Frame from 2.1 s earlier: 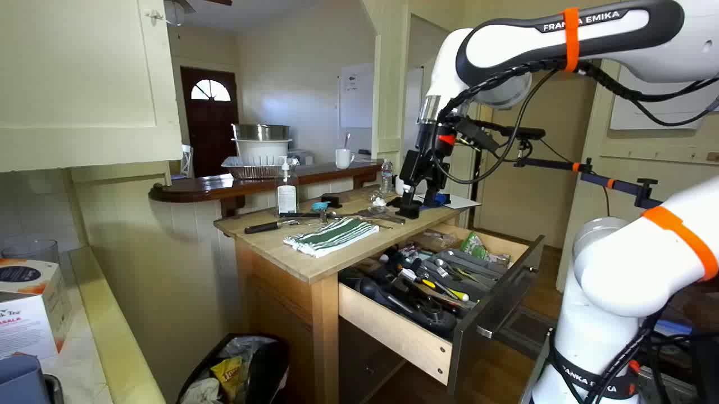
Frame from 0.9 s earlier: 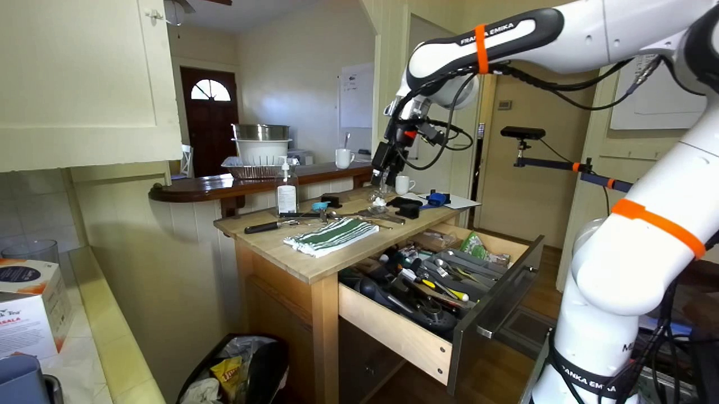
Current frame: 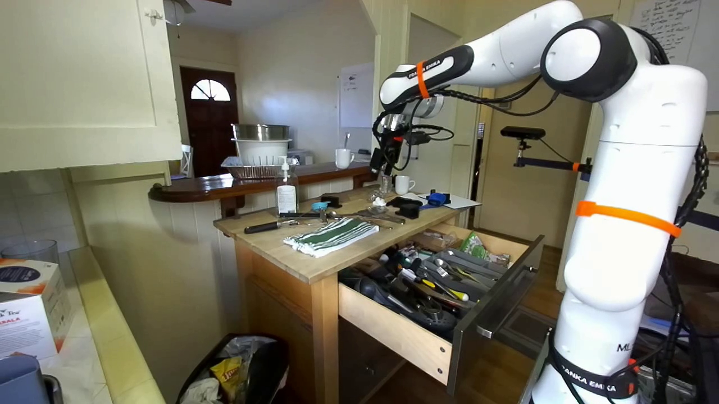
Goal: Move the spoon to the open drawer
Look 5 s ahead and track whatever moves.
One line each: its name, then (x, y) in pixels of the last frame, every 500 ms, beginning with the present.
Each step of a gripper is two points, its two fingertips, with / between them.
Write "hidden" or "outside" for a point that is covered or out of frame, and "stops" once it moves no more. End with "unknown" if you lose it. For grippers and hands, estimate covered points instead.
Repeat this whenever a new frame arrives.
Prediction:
gripper: (387, 176)/(375, 180) (385, 176)/(374, 180) (385, 187)/(375, 193) (383, 194)/(374, 201) (387, 203)/(379, 209) (386, 211)/(379, 217) (385, 218)/(379, 222) (382, 221)/(377, 224) (381, 223)/(376, 226) stops

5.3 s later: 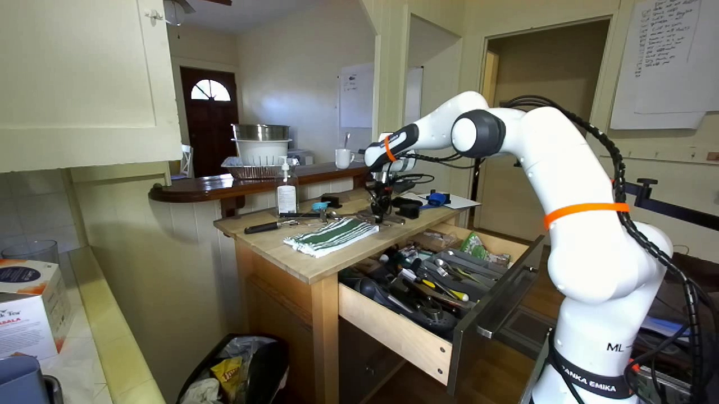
metal spoon: (379, 222) (405, 220) (431, 217) (457, 215) (464, 223) (471, 231) (471, 238) (469, 245) (468, 251) (467, 256) (466, 259)
gripper: (380, 221)/(379, 222) (409, 197)/(407, 198) (446, 199)/(443, 199) (458, 216)/(455, 217) (458, 218)/(455, 218) (472, 230)/(470, 231) (475, 246)/(473, 247) (473, 246)/(472, 247) (468, 254)/(466, 255) (470, 260)/(469, 261) (466, 252)/(461, 256)

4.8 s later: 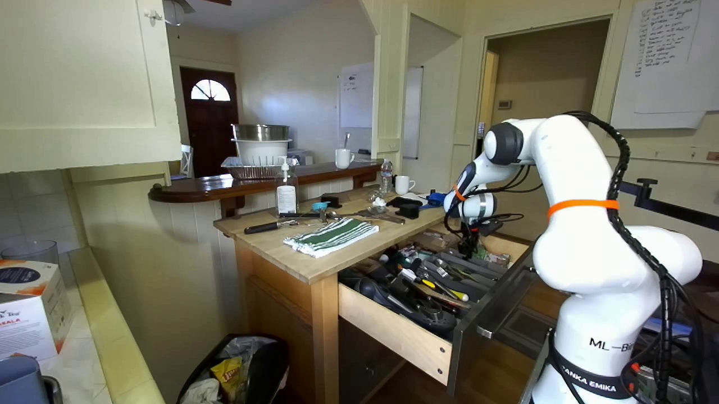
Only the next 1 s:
gripper: (469, 258)/(465, 261) (472, 241)/(462, 246) (480, 221)/(466, 227)

